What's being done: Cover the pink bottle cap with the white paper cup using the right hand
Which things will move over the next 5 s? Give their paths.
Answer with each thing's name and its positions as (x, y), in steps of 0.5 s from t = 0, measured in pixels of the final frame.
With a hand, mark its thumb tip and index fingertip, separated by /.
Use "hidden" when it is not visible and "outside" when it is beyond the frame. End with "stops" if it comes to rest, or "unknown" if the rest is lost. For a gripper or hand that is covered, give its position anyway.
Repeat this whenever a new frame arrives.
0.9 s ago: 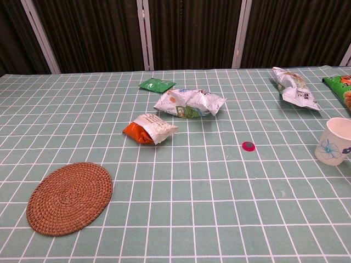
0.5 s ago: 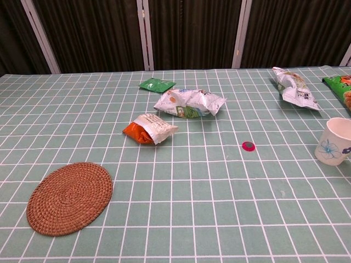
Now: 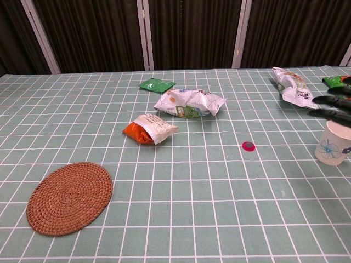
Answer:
white paper cup with flowers: (336, 141) (336, 141) (337, 141) (339, 140) (326, 138) (312, 143) (305, 159) (297, 153) (291, 147) (288, 145) hidden
right robot hand: (350, 151)/(308, 113) (343, 162)/(274, 147) (350, 156)/(296, 143) (348, 153)/(308, 140) (331, 150)/(299, 131) (313, 155)/(286, 132) (307, 176)/(270, 139) (317, 187)/(261, 146) (314, 180)/(249, 148) (297, 160)/(238, 139) (290, 158)/(240, 139)

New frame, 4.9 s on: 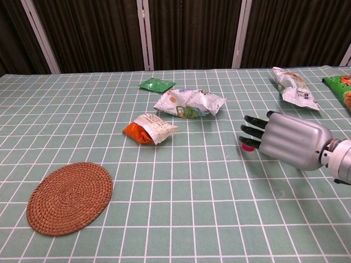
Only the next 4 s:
white paper cup with flowers: hidden hidden hidden (269, 118) (248, 115) (238, 124) (243, 127) (248, 130) (252, 133)
right robot hand: (291, 158)/(239, 139) (287, 156)/(245, 141) (286, 154)/(252, 140) (275, 135)/(247, 114) (245, 121)/(231, 94) (232, 129)/(223, 102) (238, 131)/(229, 103) (245, 135)/(233, 97) (251, 139)/(236, 91)

